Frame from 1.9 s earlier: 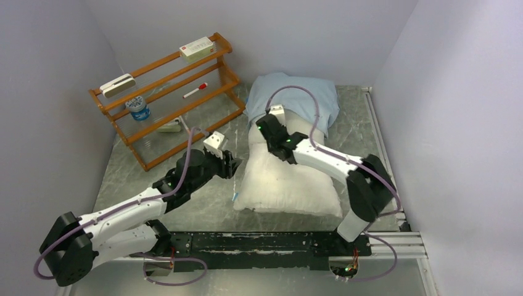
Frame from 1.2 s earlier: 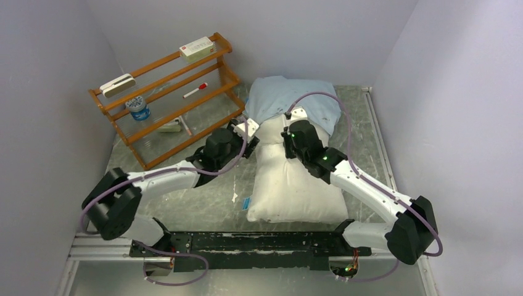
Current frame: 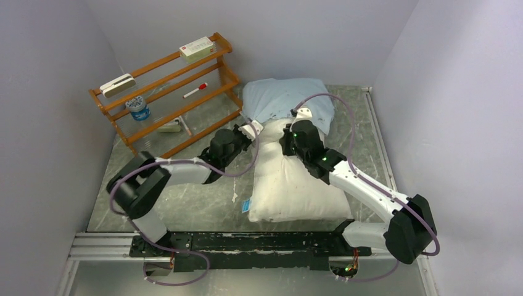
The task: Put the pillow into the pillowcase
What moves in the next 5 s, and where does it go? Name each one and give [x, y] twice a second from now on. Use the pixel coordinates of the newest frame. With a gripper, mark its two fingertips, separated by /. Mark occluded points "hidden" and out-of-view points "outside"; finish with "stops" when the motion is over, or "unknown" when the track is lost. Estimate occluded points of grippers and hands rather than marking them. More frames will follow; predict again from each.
white pillow: [295, 161] [297, 155] [295, 150] [295, 146] [295, 143] [297, 145] [303, 158] [299, 170] stops
light blue pillowcase: [288, 101] [278, 105] [268, 109] [266, 108] [269, 104] [273, 107] [276, 123] [268, 127] stops
robot's left gripper: [254, 127]/[254, 127] [262, 144]/[263, 144] [273, 145]/[273, 145] [293, 149]/[293, 149] [322, 143]/[322, 143] [314, 166]/[314, 166] [290, 183]/[290, 184] [261, 173]/[267, 183] [272, 135]/[283, 152] [301, 131]/[308, 150] [309, 139]/[309, 140]
robot's right gripper: [282, 140]/[283, 140] [290, 130]/[291, 130] [304, 119]/[305, 119] [313, 114]/[313, 115] [319, 121]/[319, 121] [320, 118]/[320, 118] [305, 129]/[305, 129] [289, 137]/[305, 138] [310, 128]/[330, 140] [327, 142]/[342, 159] [325, 162]/[328, 168]

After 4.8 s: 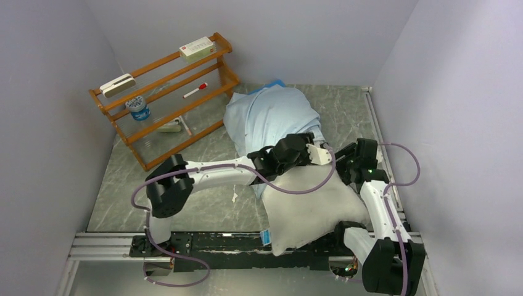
white pillow: [298, 172] [297, 172] [295, 173] [295, 173] [295, 173] [295, 173] [294, 174] [292, 172] [288, 161] [292, 131] [306, 116]
light blue pillowcase: [271, 128] [272, 129] [272, 131] [272, 134] [274, 137] [274, 137] [273, 137] [271, 134] [270, 124] [275, 108] [281, 106]
robot's left gripper: [305, 134]/[309, 149] [327, 153]/[327, 153] [329, 167]/[329, 168] [310, 163]/[317, 178] [258, 144]/[270, 153] [237, 150]/[249, 155] [238, 160]/[249, 165] [237, 166]/[247, 171] [233, 157]/[244, 162] [212, 113]/[224, 117] [242, 134]/[251, 135]
robot's right gripper: [328, 158]/[336, 172] [317, 155]/[319, 159] [311, 142]/[312, 144] [321, 126]/[328, 142] [304, 117]/[323, 122] [284, 150]/[295, 129] [291, 181]/[293, 156] [281, 182]/[280, 179] [273, 146]/[273, 146] [305, 77]/[305, 77] [313, 68]/[313, 69]

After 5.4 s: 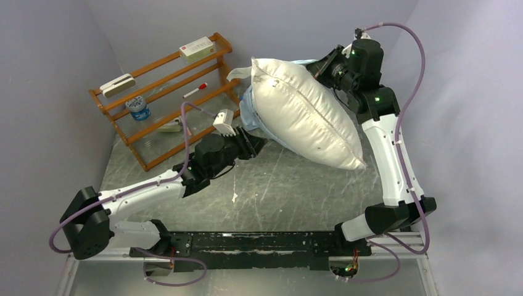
white pillow: [302, 114] [301, 114] [299, 115] [299, 112] [306, 96] [313, 83] [316, 93] [300, 99] [302, 98] [306, 93] [311, 82]
light blue pillowcase: [280, 105] [281, 105] [282, 105] [284, 103] [286, 97] [290, 94] [303, 107] [323, 117] [324, 117] [322, 114] [314, 109]
robot's left gripper: [260, 139]/[266, 139] [265, 134]/[273, 132] [266, 126]/[274, 124] [267, 125]/[274, 122] [266, 111]/[267, 111] [276, 77]/[276, 77] [295, 91]/[295, 91] [279, 101]/[279, 101] [280, 99]/[280, 99] [280, 99]/[280, 99] [281, 65]/[281, 65]
robot's right gripper: [309, 67]/[309, 67] [308, 67]/[309, 67] [307, 68]/[307, 68] [307, 69]/[307, 69] [313, 65]/[313, 65] [337, 33]/[337, 33] [345, 54]/[346, 54] [319, 70]/[321, 71] [328, 64]/[337, 67] [332, 69]/[344, 71] [335, 48]/[335, 48]

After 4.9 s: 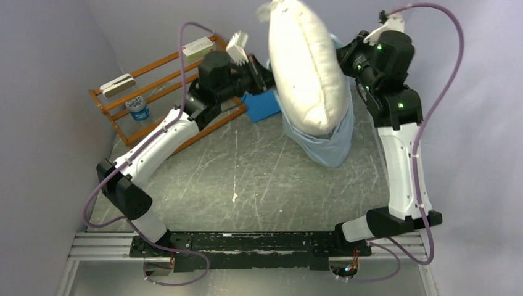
white pillow: [311, 83] [312, 77] [298, 87] [313, 85] [305, 84] [294, 83] [294, 83] [330, 86] [327, 86] [321, 88] [306, 84]
light blue pillowcase: [317, 110] [300, 107] [288, 118] [309, 107] [302, 108] [292, 110] [286, 112] [324, 111] [322, 107] [303, 105] [301, 101]
robot's left gripper: [283, 79]/[283, 79] [266, 75]/[266, 75] [273, 52]/[273, 52] [273, 54]/[273, 54] [259, 73]/[259, 73] [270, 38]/[270, 38] [264, 26]/[264, 26] [293, 60]/[293, 60] [234, 25]/[234, 25] [190, 11]/[190, 10] [221, 37]/[223, 36]
robot's right gripper: [336, 51]/[336, 51] [355, 11]/[355, 11] [359, 25]/[359, 25] [360, 8]/[360, 8] outside [349, 14]/[349, 14] [358, 13]/[358, 13] outside outside [386, 24]/[386, 24] [366, 18]/[366, 18]

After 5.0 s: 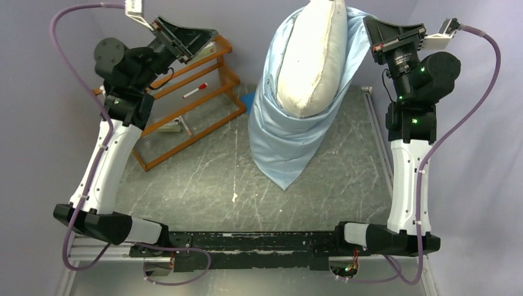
white pillow: [305, 83] [315, 86] [313, 84] [314, 86] [312, 84] [302, 80] [289, 87] [284, 87] [247, 94] [207, 107] [232, 149]
light blue pillowcase: [301, 101] [303, 104] [302, 104] [302, 105] [302, 103] [292, 105] [283, 107] [278, 105] [247, 108] [200, 120] [220, 155]
robot's left gripper: [217, 34]/[218, 32] [264, 69]/[271, 71] [282, 84]/[292, 87] [288, 88]/[298, 91] [286, 81]/[286, 81] [284, 52]/[284, 52] [223, 29]/[223, 28] [212, 29]/[212, 29] [214, 20]/[214, 20] [198, 16]/[198, 16] [282, 102]/[285, 103]
robot's right gripper: [366, 18]/[366, 18] [360, 20]/[360, 20] [360, 19]/[360, 19] [360, 20]/[360, 20] [359, 27]/[359, 27] [358, 16]/[358, 16] [381, 14]/[381, 14] [378, 7]/[378, 7] [295, 6]/[295, 6] [236, 35]/[236, 35] [293, 107]/[293, 107]

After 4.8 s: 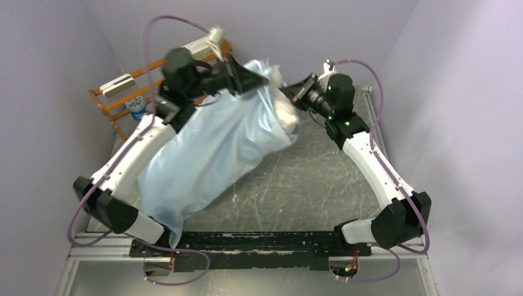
white pillow: [226, 144] [245, 160] [253, 166] [252, 162] [250, 158] [250, 158] [249, 157] [249, 156] [251, 157] stops
light blue pillowcase: [212, 150] [234, 164] [243, 169] [242, 166] [240, 162] [240, 162] [240, 161] [238, 160] [242, 161] [243, 162] [243, 165]
robot's left gripper: [268, 81]/[269, 81] [269, 109]/[278, 113] [228, 145]/[240, 149] [202, 149]/[216, 149] [202, 147]/[214, 145] stops
robot's right gripper: [279, 89]/[279, 89] [303, 113]/[310, 117] [311, 99]/[328, 111] [303, 115]/[316, 127] [307, 114]/[316, 123] [311, 131]/[325, 140] [316, 133]/[329, 145] [312, 136]/[317, 139] [347, 132]/[347, 132] [362, 129]/[368, 136] [336, 100]/[347, 109]

